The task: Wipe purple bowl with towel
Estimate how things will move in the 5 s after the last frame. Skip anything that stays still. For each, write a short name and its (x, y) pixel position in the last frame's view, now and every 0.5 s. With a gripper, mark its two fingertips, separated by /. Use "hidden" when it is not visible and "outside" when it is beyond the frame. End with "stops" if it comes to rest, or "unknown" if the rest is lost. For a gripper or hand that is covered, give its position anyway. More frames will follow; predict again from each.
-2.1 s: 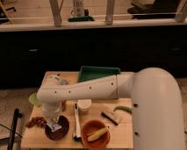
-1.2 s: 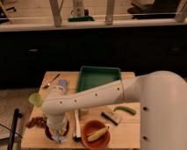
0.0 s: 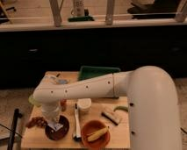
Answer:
light blue-grey towel: (55, 126) (52, 133) (57, 136) (61, 129) (55, 124) (50, 128) (54, 136) (58, 130) (60, 122) (49, 125) (56, 134)
robot's right gripper: (53, 124)/(51, 124) (47, 133)/(46, 134) (55, 137)/(53, 137) (60, 126)/(59, 127) (54, 121)/(52, 121) (47, 126)/(45, 127) (50, 136)/(49, 136) (62, 131)/(61, 132) (57, 121)/(56, 121) (46, 124)/(45, 125) (53, 134)/(51, 135)

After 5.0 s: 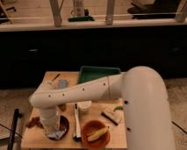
light blue-grey towel: (56, 134) (65, 130) (63, 125) stops
robot's right gripper: (53, 134)/(51, 135) (64, 131)/(62, 131) (62, 124)/(61, 125) stops

